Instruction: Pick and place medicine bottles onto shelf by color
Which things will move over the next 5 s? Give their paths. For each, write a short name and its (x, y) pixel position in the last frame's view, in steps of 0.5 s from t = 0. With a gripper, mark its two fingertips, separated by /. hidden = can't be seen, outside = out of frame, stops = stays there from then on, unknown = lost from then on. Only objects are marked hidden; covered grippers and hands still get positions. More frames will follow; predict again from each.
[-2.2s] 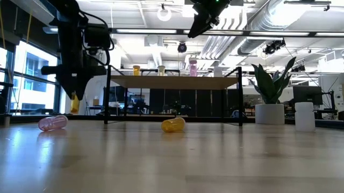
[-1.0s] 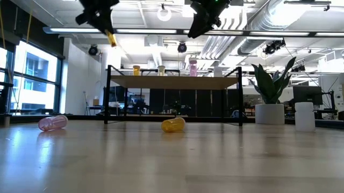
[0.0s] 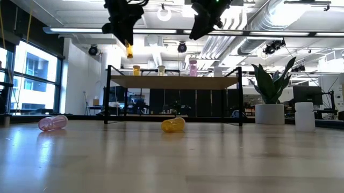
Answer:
orange medicine bottle: (129, 50) (128, 58) (128, 61) (129, 61) (130, 64) (131, 66) stops
robot's left gripper: (128, 47)/(131, 46) (127, 59)/(130, 58) (125, 56)/(128, 55) (128, 61)/(131, 60) (130, 64)/(133, 63) (130, 65)/(133, 65) (130, 65)/(133, 64) (130, 65)/(134, 64) (134, 59)/(138, 58) (134, 43)/(137, 42) (130, 28)/(132, 25)
robot's right gripper: (190, 39)/(194, 40) (192, 40)/(195, 41) (191, 40)/(195, 41) (192, 40)/(195, 41) (192, 40)/(195, 41) (192, 40)/(195, 41) (192, 40)/(195, 41) (192, 40)/(195, 41) (192, 40)/(195, 41) (193, 41)/(197, 43) (199, 43)/(204, 45)

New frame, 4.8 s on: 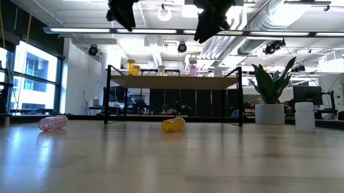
white medicine bottle: (305, 117) (305, 117) (305, 117) (305, 117) (305, 117) (305, 117) (306, 117) (301, 109) (288, 91) (259, 60) (232, 47)
robot's left gripper: (131, 31)/(134, 28) (120, 40)/(123, 37) (116, 42)/(118, 38) (117, 41)/(119, 37) (112, 44)/(115, 39) stops
robot's right gripper: (195, 41)/(200, 43) (207, 44)/(211, 47) (238, 40)/(242, 42) (273, 53)/(278, 57) (291, 76)/(298, 79) (294, 95)/(305, 98) (296, 109)/(306, 112) (299, 112)/(307, 113) (290, 97)/(296, 100) (256, 49)/(260, 55) (229, 39)/(233, 42)

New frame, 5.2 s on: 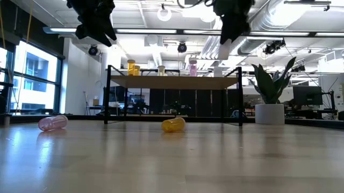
white medicine bottle: (225, 49) (221, 66) (221, 69) stops
robot's left gripper: (111, 46)/(115, 41) (111, 46)/(115, 41) (111, 46)/(114, 41) (111, 46)/(114, 41) (111, 46)/(114, 41) (111, 46)/(114, 41) (105, 47)/(110, 42) (85, 48)/(94, 43) (76, 47)/(86, 40) (72, 21)/(79, 6) outside
robot's right gripper: (222, 45)/(225, 47) (219, 63)/(222, 64) (218, 66)/(222, 68) (216, 65)/(220, 67) (216, 66)/(221, 68) (216, 61)/(222, 64) (217, 43)/(222, 47) (219, 34)/(223, 38) (221, 35)/(224, 38) (230, 25)/(232, 33) (226, 19)/(230, 28)

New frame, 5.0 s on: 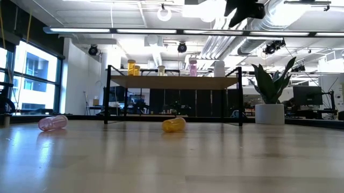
pale yellow medicine bottle: hidden hidden hidden hidden hidden hidden hidden hidden (339, 98) (231, 61) (166, 39)
robot's left gripper: outside outside outside outside outside outside outside outside outside outside (103, 15)/(102, 6)
robot's right gripper: (226, 19)/(230, 28) (245, 7)/(252, 20) outside/(293, 7) outside/(307, 6) outside/(328, 34) outside/(333, 85) outside/(328, 99) outside/(343, 106) outside/(321, 91) (197, 40)/(198, 49) (158, 24)/(162, 30)

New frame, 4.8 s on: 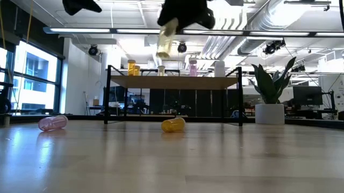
pale yellow medicine bottle: (167, 39) (165, 39) (162, 41) (161, 48) (160, 55) (162, 61) (163, 68) stops
robot's left gripper: (101, 11)/(100, 1) (105, 22)/(106, 15) (107, 32)/(111, 27) (107, 38)/(112, 33) stops
robot's right gripper: (164, 28)/(168, 35) (159, 28)/(162, 31) (161, 33)/(164, 35) (156, 27)/(158, 30) (157, 48)/(159, 50) (160, 56)/(162, 57) (161, 62)/(163, 64) stops

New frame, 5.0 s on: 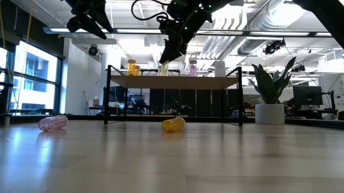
robot's left gripper: (106, 39)/(111, 34) (106, 39)/(111, 34) (107, 38)/(111, 34) (110, 36)/(114, 33) (110, 36)/(114, 33) (110, 35)/(113, 33) (110, 35)/(113, 33) (110, 35)/(113, 33) (110, 35)/(113, 33) (112, 34)/(114, 30) (102, 39)/(107, 30)
robot's right gripper: (161, 63)/(163, 64) (161, 62)/(163, 63) (161, 56)/(164, 57) (171, 55)/(176, 56) (173, 64)/(177, 65) (171, 71)/(176, 72) (168, 69)/(173, 71) (168, 69)/(172, 70) (174, 65)/(179, 67) (177, 43)/(182, 46) (186, 28)/(190, 31)

